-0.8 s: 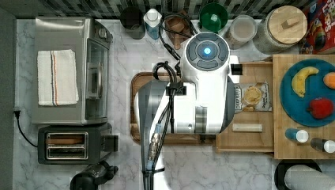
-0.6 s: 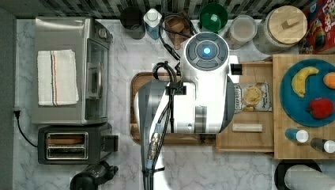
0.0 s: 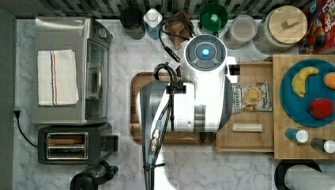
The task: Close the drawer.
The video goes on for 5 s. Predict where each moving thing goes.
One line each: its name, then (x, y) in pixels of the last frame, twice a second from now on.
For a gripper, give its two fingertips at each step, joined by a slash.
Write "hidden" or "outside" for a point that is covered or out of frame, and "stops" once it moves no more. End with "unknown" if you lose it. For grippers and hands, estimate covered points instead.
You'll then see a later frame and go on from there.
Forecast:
wooden drawer with black handle: (246, 107) (246, 107) (246, 107) (246, 107) (246, 107) (246, 107) (246, 107) (247, 107) (251, 107) (258, 107) (277, 107)
bag of potato chips: (249, 98) (249, 98) (249, 98) (249, 98) (249, 98) (249, 98) (249, 98) (250, 98) (254, 98) (260, 98) (280, 98)
cream-colored stick: (247, 128) (247, 128) (247, 128) (247, 128) (247, 128) (247, 128) (247, 128) (248, 128) (252, 128) (259, 128) hidden
gripper: (200, 90)/(191, 82) (198, 99)/(173, 90) (180, 99)/(163, 98) (174, 106)/(170, 106) (179, 106)/(175, 107) (180, 107)/(176, 108) (185, 108)/(182, 109) (196, 101)/(192, 102) (205, 102)/(201, 103) (212, 102)/(208, 103) (233, 104)/(229, 105)

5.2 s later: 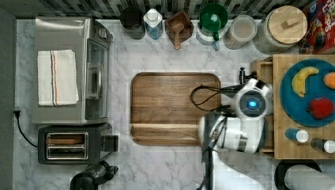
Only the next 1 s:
wooden drawer with black handle: (286, 107) (301, 107) (301, 107)
gripper: (243, 105)/(239, 106) (257, 104)/(252, 104) (256, 104)/(252, 105)

